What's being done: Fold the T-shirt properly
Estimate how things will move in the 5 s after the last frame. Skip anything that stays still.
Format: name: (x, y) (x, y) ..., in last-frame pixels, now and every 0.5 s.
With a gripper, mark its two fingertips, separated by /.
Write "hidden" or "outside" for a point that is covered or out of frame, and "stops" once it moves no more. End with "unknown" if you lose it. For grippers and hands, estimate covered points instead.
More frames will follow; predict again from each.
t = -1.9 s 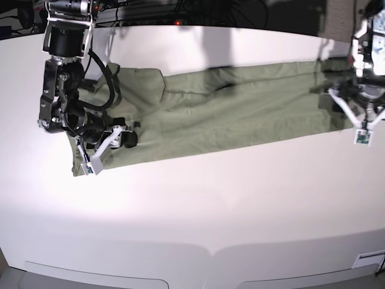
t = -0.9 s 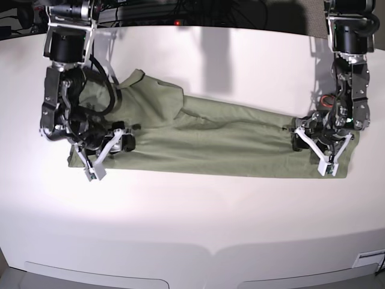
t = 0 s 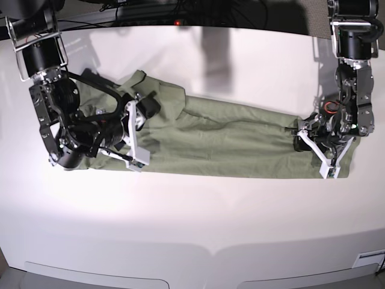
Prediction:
robot's right gripper: (152, 112)/(144, 126) (132, 76)/(126, 93) (136, 79)/(130, 97) (138, 73)/(136, 92) (137, 79)/(136, 90) (137, 84)/(137, 84) (132, 123)/(132, 123) (98, 140)/(98, 140) (102, 150)/(102, 150) (93, 153)/(92, 154) (106, 172)/(92, 182)

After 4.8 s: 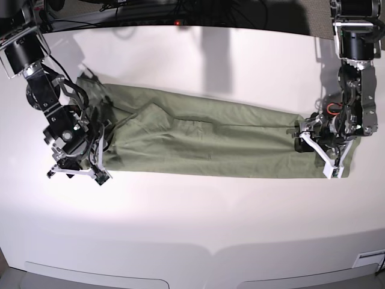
olive green T-shirt: (196, 135) (196, 135) (196, 135) (214, 155) (218, 152) (220, 149) (222, 146) stops
robot's left gripper: (312, 134)/(294, 132) (312, 134)/(294, 132) (312, 134)/(294, 133) (315, 140)/(296, 137) (323, 147)/(305, 144) (339, 163)/(317, 162) outside/(366, 176) outside/(374, 165) outside/(370, 158) (370, 139)/(354, 141) (369, 142)/(356, 147)
robot's right gripper: (95, 154)/(83, 166) (138, 178)/(123, 187) (120, 131)/(105, 138) (133, 141)/(119, 145) (133, 140)/(119, 145) (141, 167)/(126, 175) (142, 172)/(126, 180) (143, 172)/(127, 180) (151, 169)/(136, 177) stops

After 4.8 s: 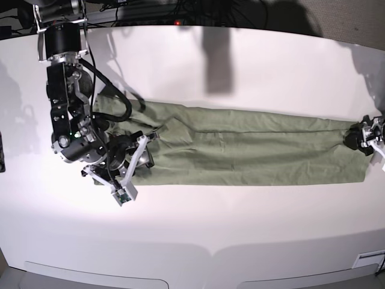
olive green T-shirt: (223, 146) (223, 146) (223, 146) (223, 147) (216, 148) (199, 146) (195, 146) stops
robot's left gripper: (360, 134)/(346, 138) (376, 146)/(363, 151) (365, 135)/(350, 139) (357, 141)/(356, 141) (344, 164)/(343, 164) (277, 137)/(276, 137) (247, 140)/(246, 139) (247, 141)/(240, 140) (250, 166)/(239, 165) (278, 182)/(264, 179) (272, 170)/(258, 167)

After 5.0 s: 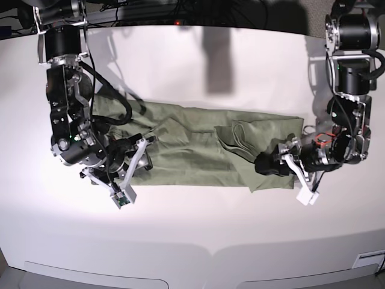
olive green T-shirt: (194, 146) (194, 146) (194, 146) (194, 146) (194, 146) (194, 146) (194, 146) (194, 146) (196, 149) (206, 153) (231, 157)
robot's left gripper: (271, 169)/(257, 166) (228, 169)/(214, 166) (224, 184)/(209, 179) (276, 167)/(261, 164) (244, 168)/(229, 166) (242, 166)/(227, 165) (242, 166)/(227, 164) (242, 166)/(227, 164) (242, 165)/(227, 163) (227, 164)/(211, 161) (267, 216)/(252, 212)
robot's right gripper: (150, 169)/(135, 178) (150, 169)/(134, 178) (150, 169)/(134, 178) (150, 169)/(135, 178) (151, 170)/(135, 178) (100, 186)/(78, 190) (99, 151)/(78, 148) (121, 145)/(105, 142) (117, 152)/(116, 151) (132, 177)/(131, 176) (193, 192)/(192, 193)

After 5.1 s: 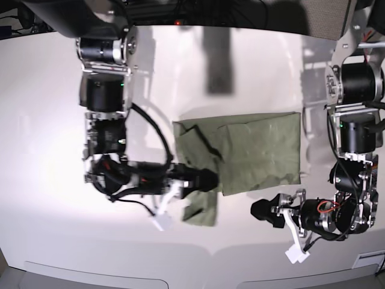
olive green T-shirt: (237, 158) (241, 158) (245, 158) (250, 158) (252, 149) (253, 143) (254, 143) (254, 144) (260, 121) (267, 103) (268, 101)
robot's left gripper: (270, 211)/(255, 208) (283, 210)/(268, 207) (288, 219)/(273, 215) (301, 226)/(284, 221) (305, 226)/(288, 221) (297, 223)/(285, 223) (248, 127)/(232, 123) (276, 141)/(258, 135) (291, 149)/(273, 143) (275, 149)/(257, 144) (305, 135)/(287, 128)
robot's right gripper: (214, 189)/(213, 189) (261, 181)/(259, 181) (283, 159)/(282, 160) (285, 168)/(283, 170) (309, 160)/(303, 166) (266, 203)/(256, 210) (250, 176)/(240, 182) (221, 149)/(212, 155) (226, 91)/(219, 101) (231, 66)/(224, 76) (231, 67)/(224, 77)

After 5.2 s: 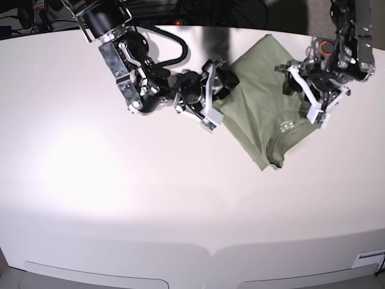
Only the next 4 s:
olive green T-shirt: (268, 101) (256, 122) (250, 123) (247, 126) stops
robot's left gripper: (304, 99)/(286, 92) (289, 125)/(272, 121) (282, 130)/(265, 124) (282, 140)/(265, 134) (299, 167)/(279, 161) (361, 111)/(341, 108) (346, 5)/outside outside outside
robot's right gripper: (231, 68)/(225, 78) (226, 63)/(220, 72) (225, 68)/(219, 78) (226, 89)/(219, 101) (173, 153)/(161, 165) (107, 90)/(94, 98) outside outside outside

